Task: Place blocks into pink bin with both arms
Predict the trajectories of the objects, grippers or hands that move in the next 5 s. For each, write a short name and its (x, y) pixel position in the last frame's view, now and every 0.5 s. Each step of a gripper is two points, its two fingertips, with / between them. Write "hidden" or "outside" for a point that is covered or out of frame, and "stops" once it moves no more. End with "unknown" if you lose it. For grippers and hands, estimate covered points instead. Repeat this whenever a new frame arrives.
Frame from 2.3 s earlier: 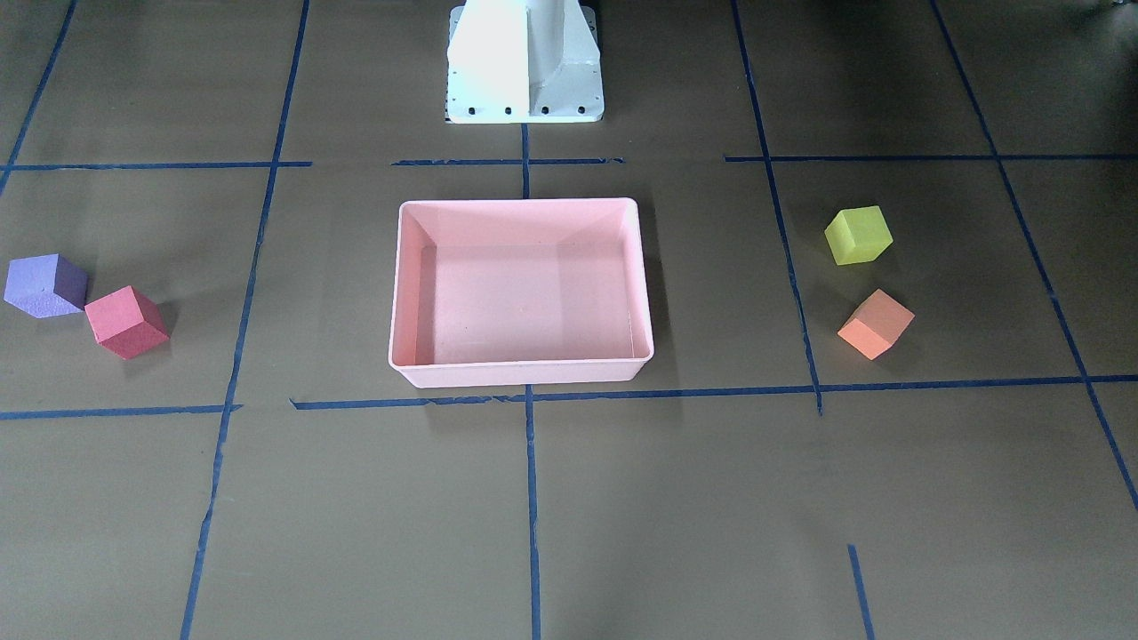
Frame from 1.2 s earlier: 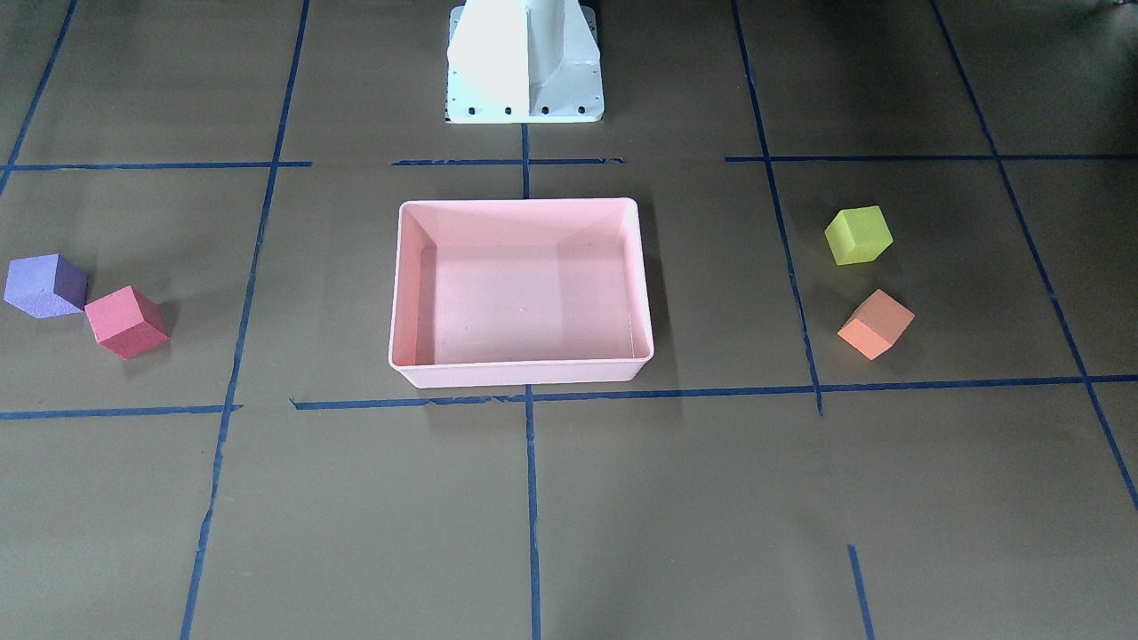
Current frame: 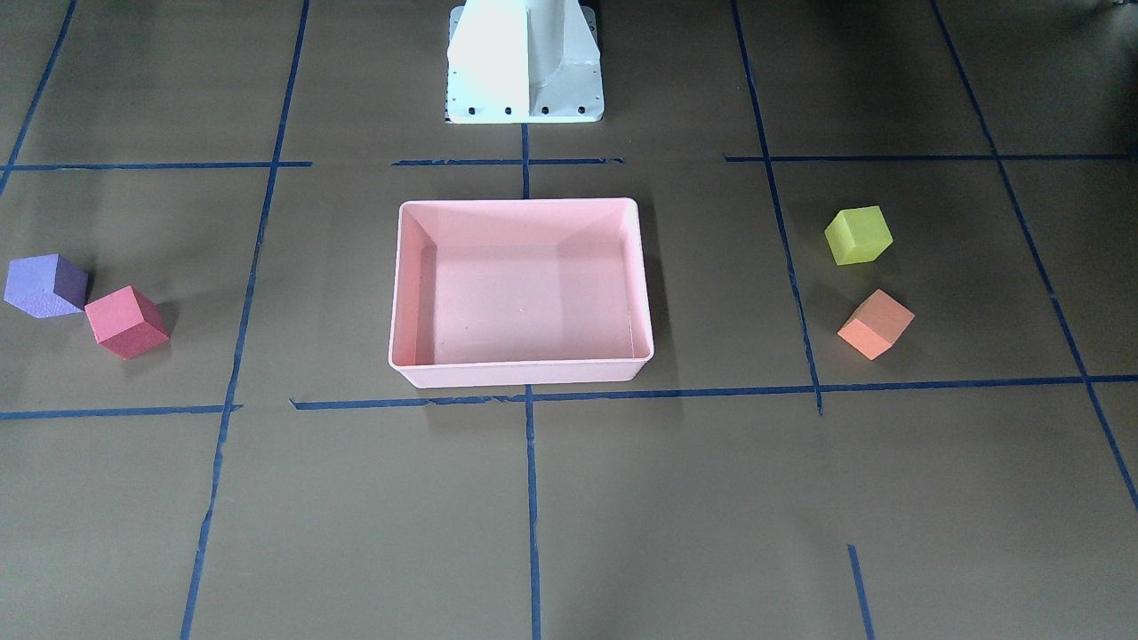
purple block: (46, 286) (46, 286) (46, 286) (46, 286) (46, 286) (62, 287) (180, 261) (323, 244) (420, 272) (516, 300) (516, 300)
pinkish-red block: (126, 322) (126, 322) (126, 322) (126, 322) (126, 322) (127, 322) (145, 324) (162, 325) stops
robot's left gripper: outside/(1127, 157) outside/(1127, 156) outside/(1127, 156) outside/(1127, 156) outside/(1127, 156) outside/(1127, 156) outside/(1125, 156) outside/(1103, 158) (1134, 184)/(1081, 163) (1055, 200)/(1007, 192) (924, 234)/(880, 245)
robot's right gripper: outside (38, 254)/outside (67, 274)/outside (68, 276)/(1, 288) (80, 276)/(15, 289) (84, 281)/(40, 292) (183, 247)/(144, 260) (384, 215)/(347, 228) (510, 238)/(471, 247) (537, 233)/(477, 246) (491, 224)/(430, 239)

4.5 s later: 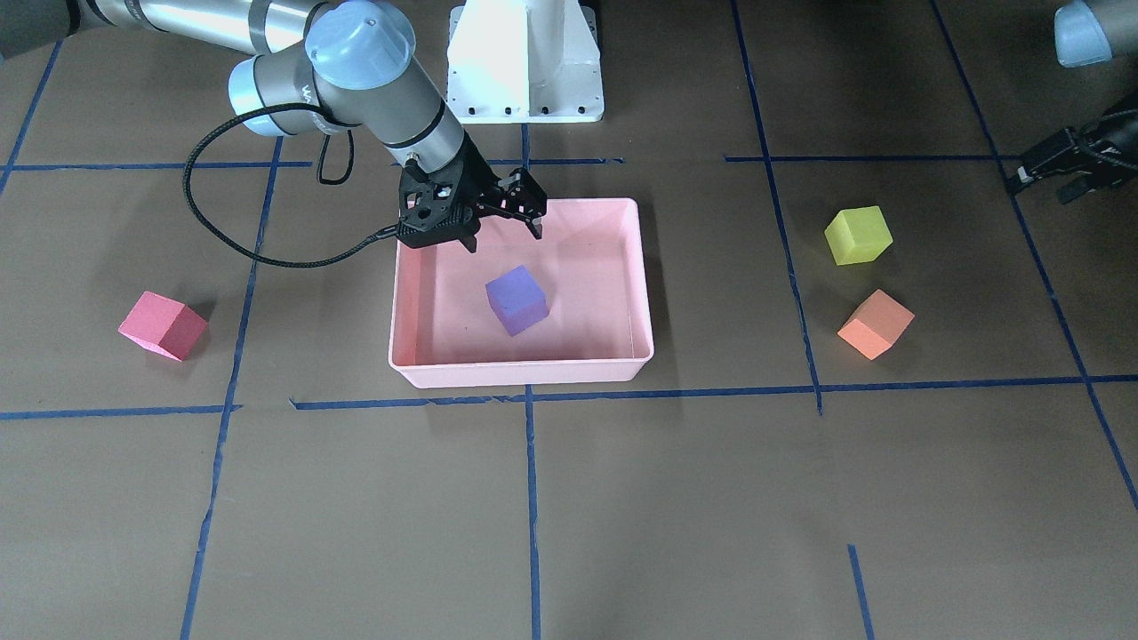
yellow block: (857, 235) (856, 234) (856, 233) (855, 233) (853, 232) (840, 232) (822, 233) (804, 235) (727, 257) (650, 279) (599, 293)
robot's left gripper: (1055, 200)/(1007, 192) (924, 234)/(880, 245) (876, 244)/(831, 256) (882, 243)/(836, 253) (894, 237)/(846, 247) (882, 230)/(835, 238) (872, 234)/(830, 242) (815, 240)/(788, 242) (660, 228)/(632, 228) (591, 223)/(549, 223) (600, 226)/(546, 225)
robot's right gripper: (537, 233)/(477, 246) (491, 224)/(430, 239) (453, 220)/(393, 235) (452, 221)/(391, 236) (452, 222)/(391, 236) (450, 224)/(390, 237) (443, 223)/(383, 237) (371, 240)/(309, 250) (237, 279)/(167, 289) (173, 316)/(101, 320) (166, 327)/(102, 318)

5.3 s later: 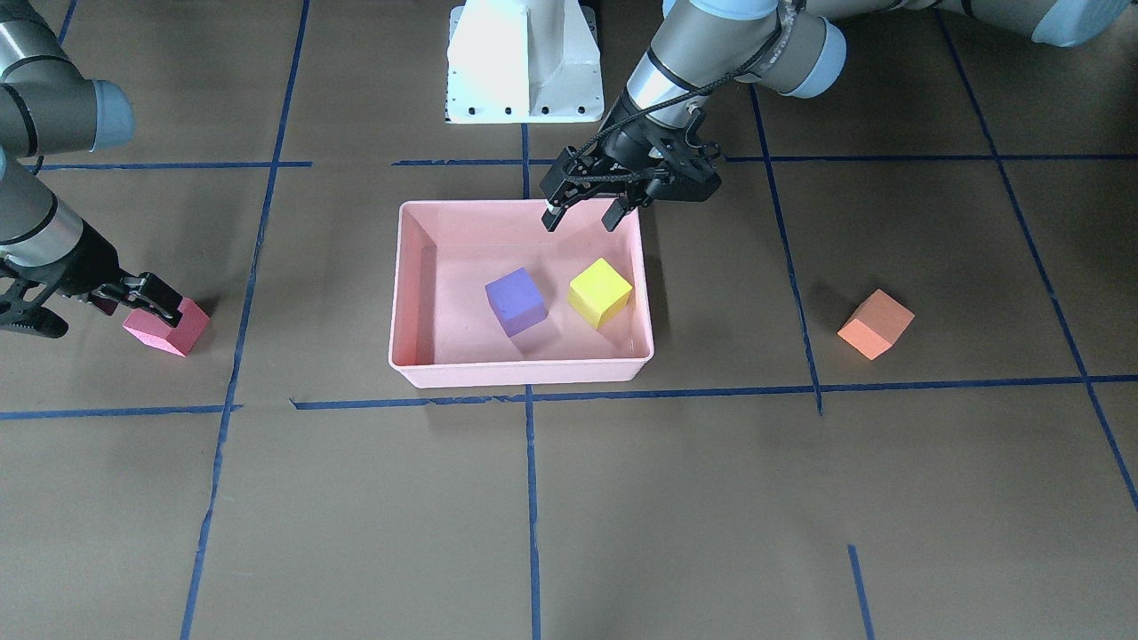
pinkish-red block: (165, 324) (165, 324) (165, 324) (169, 322) (181, 319) (231, 304) (357, 265) (403, 281) (448, 297) stops
robot's left gripper: (602, 228)/(547, 227) (602, 227)/(546, 225) (602, 227)/(547, 226) (605, 226)/(550, 224) (688, 223)/(634, 219) (816, 248)/(761, 252) (872, 266)/(820, 285) (905, 283)/(859, 309) (897, 290)/(864, 325) (893, 300)/(862, 335) (892, 305)/(861, 341)
robot's right gripper: (176, 320)/(116, 309) (182, 322)/(124, 308) (191, 327)/(133, 314) (190, 329)/(132, 315) (202, 324)/(151, 313) (236, 302)/(197, 300) (381, 259)/(342, 265) (470, 235)/(416, 244) (480, 229)/(418, 238) (476, 229)/(414, 238) (470, 228)/(408, 237)

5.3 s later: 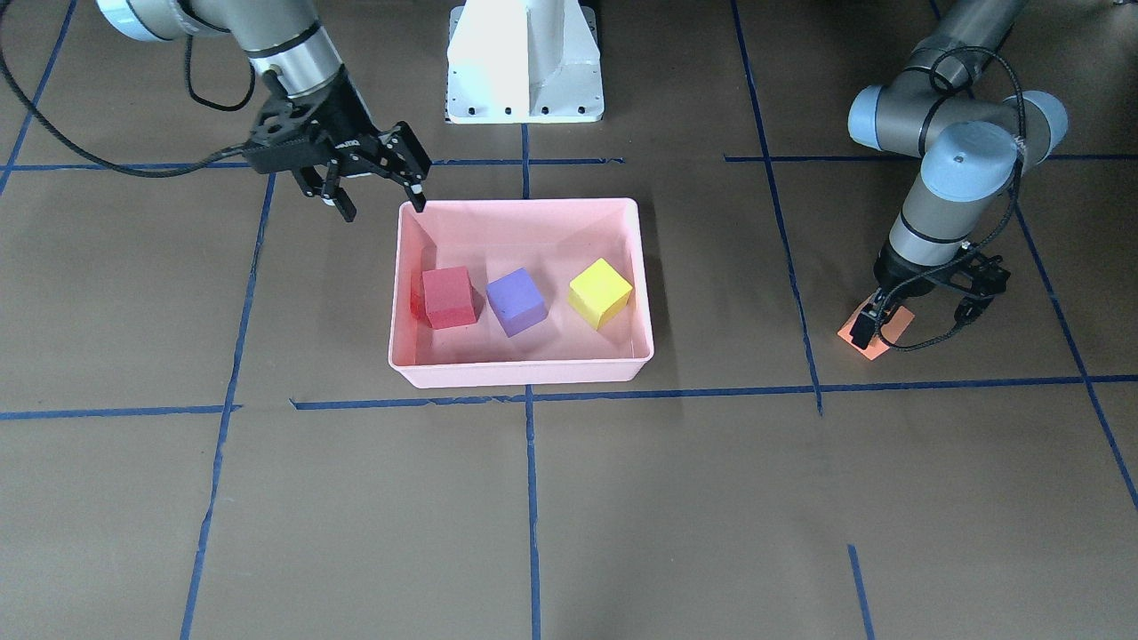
orange block: (875, 324) (770, 311) (682, 298) (626, 285) (570, 273) (551, 268) stops
robot's left gripper: (885, 314)/(857, 346) (819, 321)/(797, 342) (657, 262)/(631, 276) (590, 200)/(544, 212) (617, 198)/(572, 208) (774, 210)/(725, 216) (968, 224)/(906, 225) outside/(1123, 204) outside outside outside
robot's right gripper: (422, 210)/(358, 219) (312, 207)/(245, 215) (262, 205)/(194, 215) (256, 210)/(189, 218) (245, 213)/(177, 222) (128, 226)/(52, 237) outside outside outside outside outside

